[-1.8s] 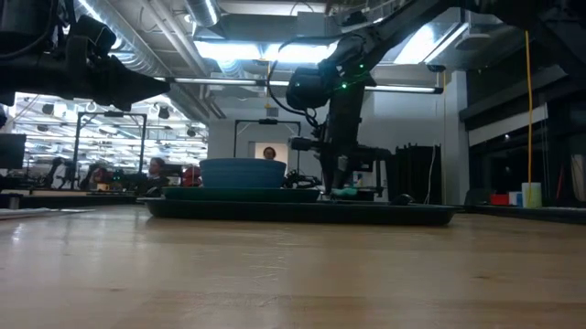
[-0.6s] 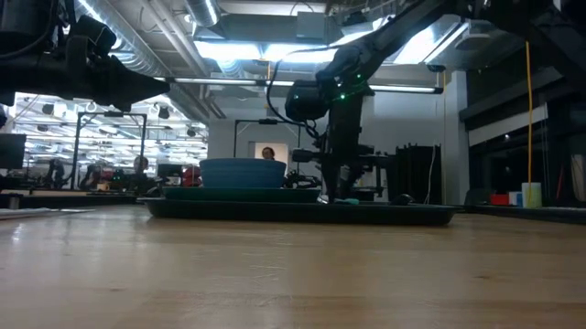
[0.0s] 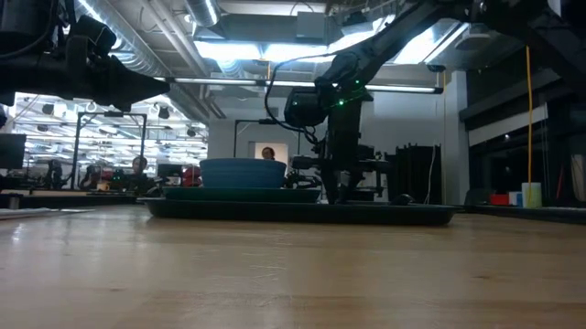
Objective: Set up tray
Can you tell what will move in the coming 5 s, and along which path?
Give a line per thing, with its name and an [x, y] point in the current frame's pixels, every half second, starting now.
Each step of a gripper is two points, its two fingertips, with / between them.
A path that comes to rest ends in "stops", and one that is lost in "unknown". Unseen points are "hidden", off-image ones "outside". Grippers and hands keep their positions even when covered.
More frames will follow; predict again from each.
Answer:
robot's left gripper: [169, 90]/[169, 89] [169, 89]/[169, 89] [169, 90]/[169, 89] [169, 93]/[169, 93] [169, 88]/[169, 88] [167, 90]/[167, 90] [153, 118]/[153, 118] [112, 134]/[112, 134] [78, 160]/[79, 160] [88, 160]/[88, 160] [56, 181]/[56, 181]
robot's right gripper: [331, 210]/[337, 210] [328, 210]/[339, 210] [328, 207]/[341, 208] [325, 176]/[338, 178] [337, 103]/[348, 105] [326, 117]/[336, 122] [326, 122]/[335, 128] [327, 125]/[337, 130] [329, 128]/[339, 133] [339, 141]/[348, 144] [339, 141]/[348, 144]

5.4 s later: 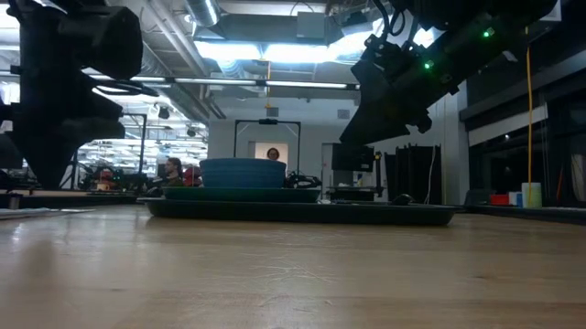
white and teal knife: [33, 213] [33, 213] [33, 213] [47, 212] [68, 191] [93, 164] [118, 138] [155, 84] [185, 47] [207, 26] [235, 13]
robot's left gripper: [51, 187]/[52, 187] [56, 188]/[66, 190] [30, 215]/[46, 218] [37, 217]/[41, 218] [45, 211]/[46, 211] [87, 182]/[88, 182] [137, 135]/[137, 134] [179, 69]/[179, 69] [208, 31]/[207, 31] [235, 0]/outside outside
robot's right gripper: [339, 141]/[348, 144] [338, 142]/[347, 145] [338, 141]/[346, 144] [337, 140]/[345, 143] [337, 140]/[345, 143] [337, 140]/[345, 143] [337, 140]/[345, 143] [331, 136]/[340, 140] [305, 95]/[310, 102] [288, 22]/[289, 31] [287, 4]/[285, 15]

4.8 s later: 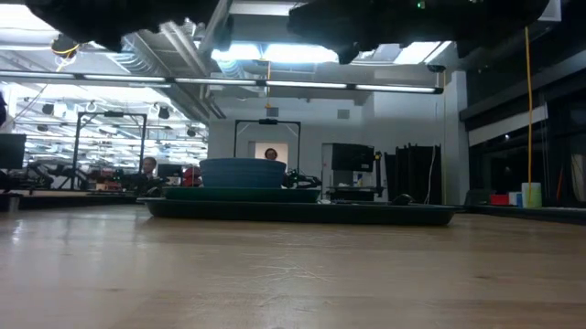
white and teal knife: [221, 13] [257, 14] [279, 16] [284, 14] [285, 12] [288, 11] [291, 11] stops
robot's right gripper: [288, 19]/[286, 29] outside/[285, 2] outside outside outside outside outside outside outside outside outside

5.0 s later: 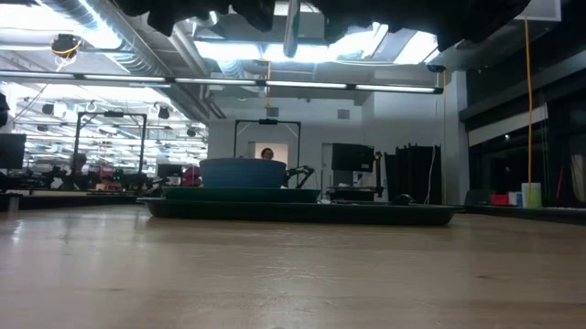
white and teal knife: [294, 14] [309, 34] [324, 55] [340, 75] [368, 102] [386, 127] [386, 150] [377, 177] [370, 196] [370, 202] [374, 205]
robot's left gripper: outside [260, 12]/[251, 6] [218, 17]/[218, 17] [209, 41]/[209, 41] [221, 62]/[221, 61] stops
robot's right gripper: outside [290, 10]/[289, 13] [305, 52]/[305, 54] [332, 81]/[332, 83] [376, 114]/[377, 116] [376, 122]/[378, 124] [373, 147]/[376, 149] [365, 177]/[367, 179] [362, 198]/[364, 199] [368, 203]/[371, 205] [372, 205]/[375, 207]

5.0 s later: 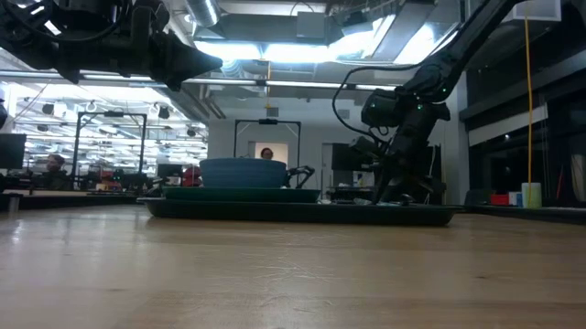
robot's left gripper: [221, 63]/[221, 63] [221, 63]/[221, 63] [221, 63]/[221, 63] [221, 63]/[221, 62] [221, 63]/[221, 62] [222, 62]/[222, 62] [192, 70]/[192, 70] [172, 63]/[172, 63] [164, 73]/[163, 73] stops
robot's right gripper: [372, 205]/[375, 207] [371, 204]/[374, 206] [366, 202]/[374, 206] [365, 202]/[372, 206] [384, 191]/[391, 195] [410, 145]/[410, 145] [395, 94]/[395, 94] [390, 78]/[391, 78] [385, 56]/[385, 57] [403, 44]/[403, 44] [450, 53]/[450, 54]

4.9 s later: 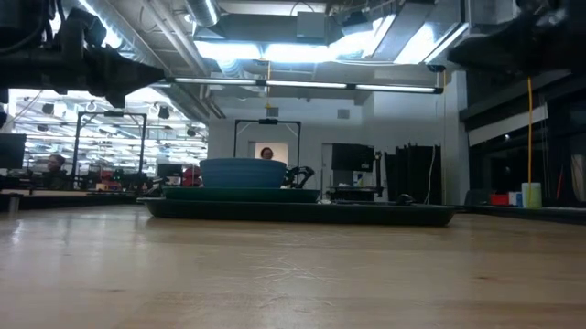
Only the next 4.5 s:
robot's right gripper: [440, 52]/[440, 52] [471, 56]/[470, 56] [497, 58]/[497, 58] [490, 61]/[489, 61] stops

